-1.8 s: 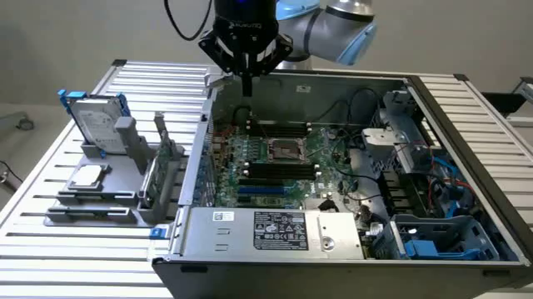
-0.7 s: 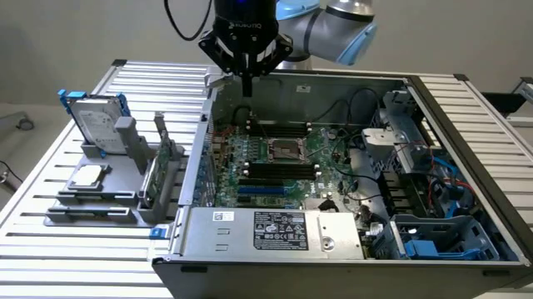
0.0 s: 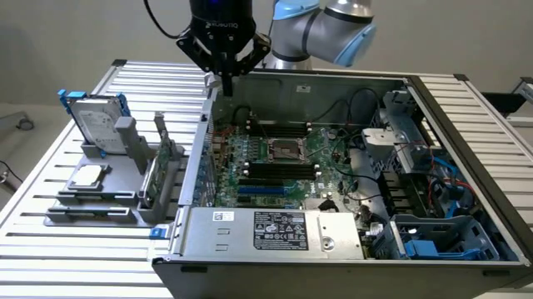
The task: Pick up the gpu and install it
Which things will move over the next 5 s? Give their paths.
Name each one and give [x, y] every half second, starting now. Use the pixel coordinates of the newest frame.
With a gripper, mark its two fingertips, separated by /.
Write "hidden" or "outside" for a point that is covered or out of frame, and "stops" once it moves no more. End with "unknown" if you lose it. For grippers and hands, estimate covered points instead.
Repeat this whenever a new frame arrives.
gripper: [227, 92]/[227, 92] [213, 93]/[213, 93] [200, 93]/[199, 93] [187, 92]/[186, 92] [173, 92]/[173, 92] [159, 91]/[159, 91] [145, 90]/[145, 90] [140, 92]/[140, 92] stops

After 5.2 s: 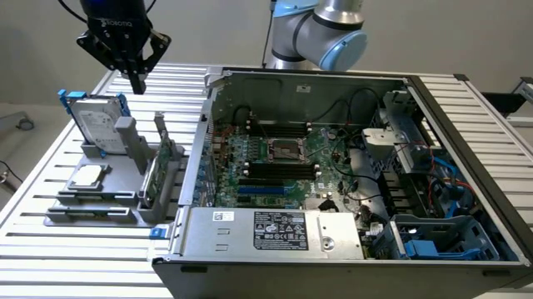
gripper: [140, 92]/[140, 92] [143, 92]/[137, 92] [148, 93]/[132, 92] [148, 100]/[132, 99] [147, 110]/[130, 110] [146, 121]/[129, 120] [146, 127]/[130, 127] [147, 133]/[130, 133] [148, 139]/[131, 139] [149, 144]/[132, 145] [149, 150]/[133, 150]

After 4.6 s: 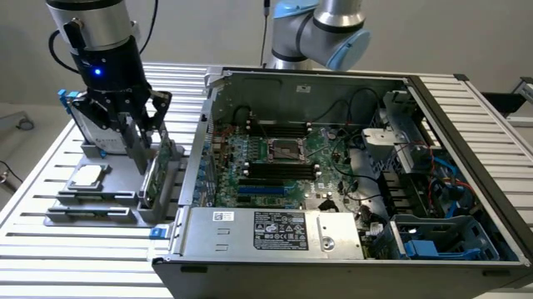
gripper: [149, 146]/[132, 146] [150, 151]/[134, 151] [151, 155]/[135, 155] [153, 158]/[138, 159] [155, 162]/[139, 162] [156, 165]/[141, 166] [158, 167]/[143, 167] [159, 168]/[144, 169] [160, 169]/[145, 169] [162, 168]/[148, 168] [163, 167]/[149, 166]

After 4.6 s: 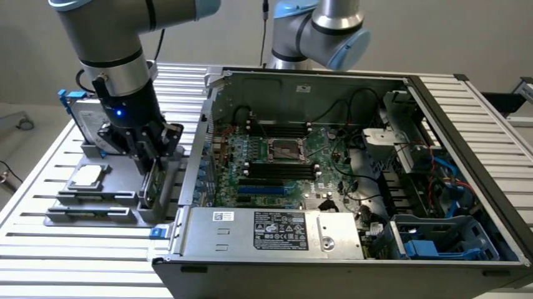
graphics card: [157, 170] [157, 170] [157, 170] [157, 170] [156, 170] [156, 170] [156, 170] [155, 170] [154, 167] [151, 162] [149, 157]
gripper: [163, 168]/[148, 168] [163, 166]/[149, 166] [162, 165]/[148, 164] [161, 165]/[148, 165] [162, 166]/[148, 166] [159, 166]/[151, 166] [159, 166]/[151, 166] [159, 166]/[151, 166] [159, 164]/[150, 164] [158, 159]/[149, 159] [155, 152]/[146, 152]

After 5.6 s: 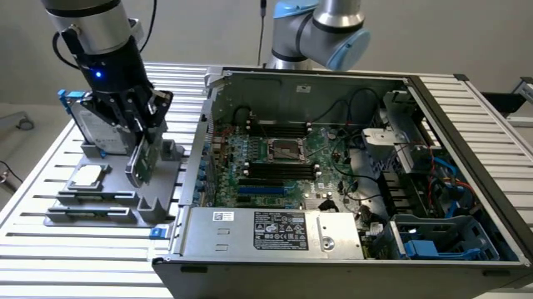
graphics card: [147, 150] [149, 142] [151, 133] [154, 125] [159, 116] [170, 109] [184, 103] [198, 102] [214, 103] [231, 104] [248, 108]
gripper: [151, 141]/[142, 141] [148, 132]/[138, 132] [147, 122]/[137, 122] [154, 112]/[143, 112] [163, 101]/[152, 101] [174, 90]/[162, 90] [188, 85]/[177, 85] [204, 85]/[193, 85] [220, 85]/[209, 85] [236, 87]/[225, 87] [252, 91]/[241, 91]

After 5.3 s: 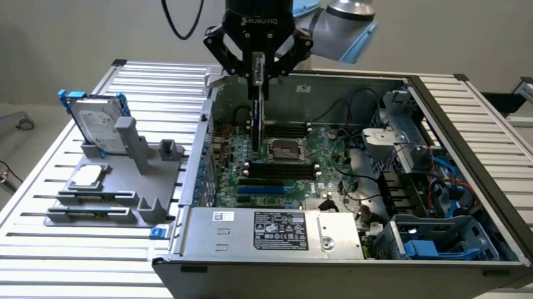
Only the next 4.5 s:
graphics card: [258, 111] [274, 117] [288, 122] [299, 126] stops
gripper: [261, 95]/[250, 95] [276, 100]/[265, 100] [291, 105]/[280, 105] [304, 110]/[293, 110] stops

